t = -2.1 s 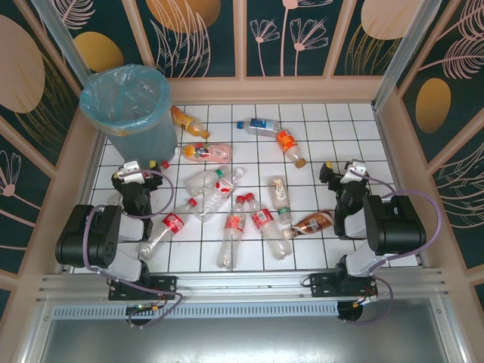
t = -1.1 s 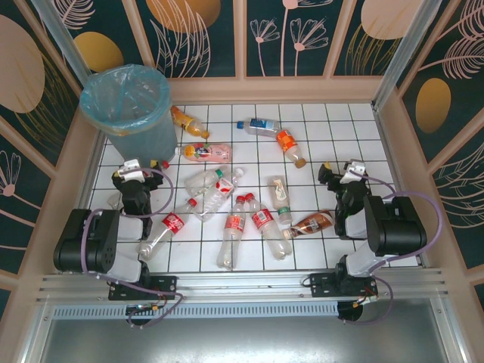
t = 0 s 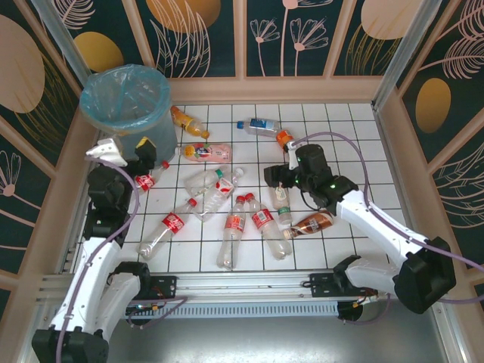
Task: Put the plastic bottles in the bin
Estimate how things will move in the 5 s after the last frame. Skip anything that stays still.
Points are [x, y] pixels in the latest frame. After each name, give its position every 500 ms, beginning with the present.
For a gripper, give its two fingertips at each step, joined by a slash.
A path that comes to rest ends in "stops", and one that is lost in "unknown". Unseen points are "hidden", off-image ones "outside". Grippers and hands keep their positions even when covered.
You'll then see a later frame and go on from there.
clear bottle with orange-red label: [232, 234] [232, 234] [232, 234] [232, 234] [232, 234] [230, 227] [228, 220] [203, 187] [163, 136] [123, 85] [136, 107]
robot's left gripper: [121, 144]/[145, 138] [195, 157]/[215, 157] [227, 186]/[245, 189] [231, 195]/[245, 198] [233, 197]/[246, 200] [233, 201]/[245, 204] [234, 196]/[241, 198] [218, 121]/[227, 122] [112, 19]/[125, 17] [83, 37]/[93, 34] [103, 54]/[124, 49]
robot's right gripper: [268, 170]/[290, 165] [273, 179]/[295, 178] [285, 181]/[305, 182] [290, 188]/[310, 190] [291, 188]/[310, 191] [291, 188]/[310, 191] [291, 188]/[310, 191] [283, 178]/[300, 180] [238, 148]/[254, 145] [221, 159]/[236, 155] [222, 168]/[237, 164]

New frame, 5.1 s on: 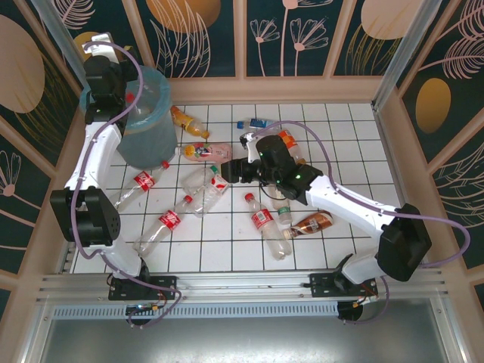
clear bottle with orange-red label: [138, 111] [135, 116] [132, 121] [129, 126] stops
robot's left gripper: [103, 53]/[124, 49] [107, 52]/[128, 49] [131, 52]/[153, 51] [214, 145]/[232, 149] [236, 184]/[252, 184] [232, 202]/[248, 197] [239, 204]/[252, 198] [242, 203]/[254, 197] [244, 204]/[256, 197] [247, 205]/[257, 199] [251, 206]/[259, 201]
robot's right gripper: [222, 168]/[237, 164] [220, 169]/[236, 165] [236, 193]/[253, 187] [254, 220]/[274, 215] [260, 219]/[281, 215] [269, 211]/[292, 208] [275, 210]/[297, 208] [275, 209]/[297, 208] [272, 208]/[294, 206] stops

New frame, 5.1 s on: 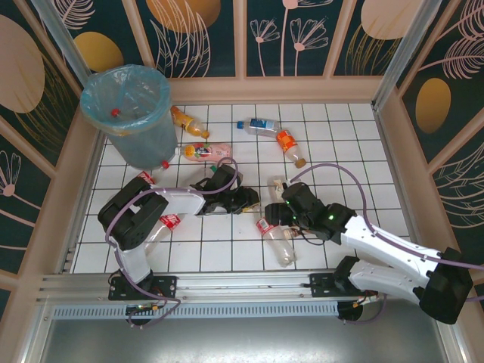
clear cola bottle with red label: [272, 235] [268, 199] [250, 150] [175, 64] [126, 75] [133, 99] [139, 108] [141, 113] stops
robot's left gripper: [252, 205]/[259, 201] [254, 195]/[259, 191] [231, 117]/[238, 115] [134, 22]/[144, 19] [67, 31]/[77, 26] [100, 69]/[108, 66] [111, 79]/[128, 72] [110, 69]/[127, 62] [121, 67]/[142, 64] [166, 165]/[181, 168] [177, 191]/[186, 194]
robot's right gripper: [270, 211]/[291, 208] [267, 210]/[287, 207] [250, 168]/[275, 162] [198, 137]/[223, 127] [165, 154]/[187, 141] [168, 162]/[189, 149] [171, 163]/[193, 150] [171, 163]/[193, 150] [189, 171]/[211, 159] [217, 182]/[238, 173] [218, 184]/[239, 176]

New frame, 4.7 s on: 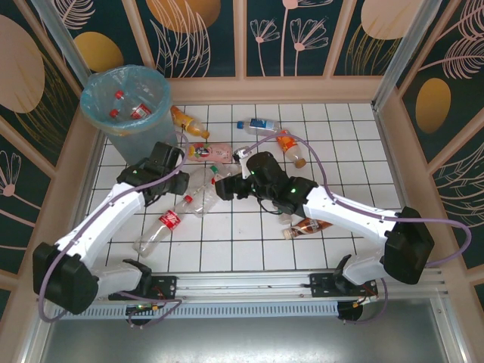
clear cola bottle with red label: [162, 228] [161, 227] [159, 224] [157, 223] [157, 224] [158, 226] [159, 228] [164, 238] [162, 239] [163, 240] [160, 216]
robot's left gripper: [171, 178]/[183, 180] [178, 194]/[187, 197] [177, 193]/[190, 197] [177, 189]/[192, 193] [178, 189]/[190, 197] [181, 197]/[192, 206] [182, 197]/[193, 206] [180, 200]/[192, 211] [181, 205]/[192, 215] [184, 209]/[192, 215] [184, 182]/[189, 185]

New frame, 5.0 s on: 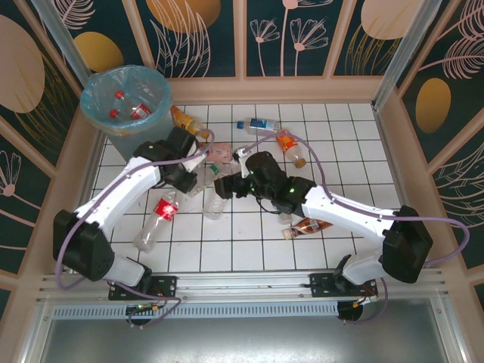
clear cola bottle with red label: [160, 216] [158, 151] [140, 133] [123, 115] [117, 112] [118, 119] [119, 127] stops
robot's left gripper: [184, 181]/[189, 184] [154, 98]/[162, 100] [93, 15]/[104, 14] [67, 43]/[74, 41] [92, 76]/[99, 74] [82, 74]/[102, 68] [83, 70]/[103, 65] [131, 106]/[150, 111] [166, 161]/[180, 168] [164, 164]/[178, 172] [161, 155]/[174, 162]
robot's right gripper: [218, 182]/[238, 174] [206, 163]/[226, 153] [174, 134]/[194, 120] [169, 150]/[188, 136] [176, 160]/[195, 147] [177, 160]/[196, 148] [178, 163]/[197, 150] [199, 168]/[218, 157] [206, 174]/[225, 166] [212, 176]/[232, 167] [213, 178]/[232, 169]

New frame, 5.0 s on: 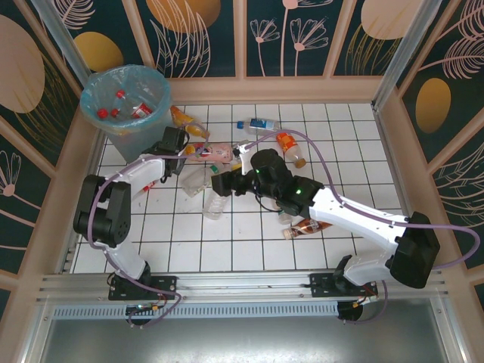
clear cola bottle with red label: [138, 188] [139, 188] [138, 190] [138, 194] [137, 196] [138, 190] [139, 154] [126, 94] [116, 78] [126, 108] [132, 122]
robot's left gripper: [161, 155]/[174, 162] [160, 160]/[173, 167] [160, 167]/[171, 173] [160, 168]/[170, 174] [162, 170]/[168, 174] [156, 156]/[164, 159] [153, 110]/[164, 112] [110, 18]/[124, 17] [78, 16]/[89, 12] [103, 70]/[112, 66] [105, 80]/[119, 73]
robot's right gripper: [213, 178]/[232, 169] [211, 180]/[230, 171] [210, 182]/[229, 173] [208, 183]/[227, 174] [208, 183]/[227, 174] [207, 182]/[226, 173] [205, 172]/[223, 161] [187, 155]/[204, 140] [151, 138]/[168, 122] [153, 146]/[170, 134] [159, 148]/[176, 136]

